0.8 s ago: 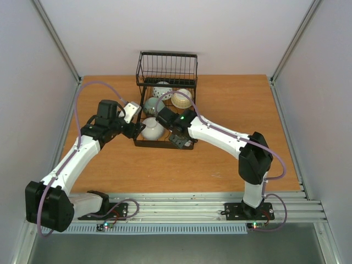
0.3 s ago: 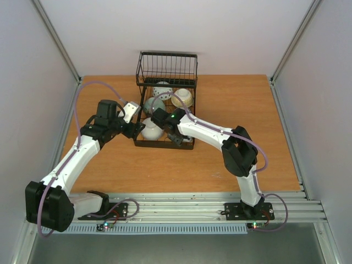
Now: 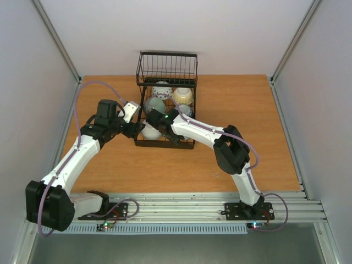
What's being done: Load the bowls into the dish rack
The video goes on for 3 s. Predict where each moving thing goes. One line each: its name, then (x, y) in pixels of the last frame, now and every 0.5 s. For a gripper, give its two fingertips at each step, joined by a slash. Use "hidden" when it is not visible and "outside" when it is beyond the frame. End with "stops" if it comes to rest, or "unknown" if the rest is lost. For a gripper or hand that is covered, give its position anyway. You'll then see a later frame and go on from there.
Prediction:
robot's left gripper: (134, 117)/(145, 125) (130, 114)/(142, 121) (129, 113)/(141, 121) (129, 113)/(141, 121) (128, 113)/(141, 121) (120, 110)/(136, 119) (110, 112)/(129, 118)
robot's right gripper: (176, 134)/(179, 121) (176, 135)/(181, 119) (173, 135)/(179, 117) (169, 136)/(175, 118) (165, 137)/(171, 119) (160, 140)/(169, 121) (167, 141)/(182, 123)

